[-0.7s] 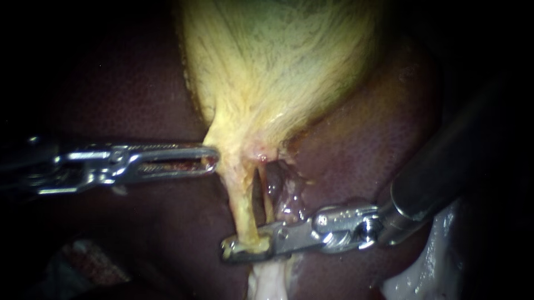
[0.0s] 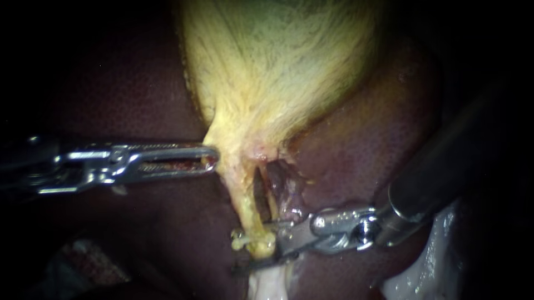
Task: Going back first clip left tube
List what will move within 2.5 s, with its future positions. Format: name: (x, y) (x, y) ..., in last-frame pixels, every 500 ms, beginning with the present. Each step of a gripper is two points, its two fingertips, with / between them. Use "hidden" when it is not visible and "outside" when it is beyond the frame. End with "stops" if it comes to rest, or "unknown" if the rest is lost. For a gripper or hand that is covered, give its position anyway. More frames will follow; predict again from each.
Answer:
translucent surgical clip: (252, 239) (254, 224) stops
right gripper: (233, 232)/(232, 270) (237, 216)/(235, 258) (243, 209)/(242, 255) (249, 201)/(248, 251) (296, 177)/(296, 228) (327, 164)/(327, 217)

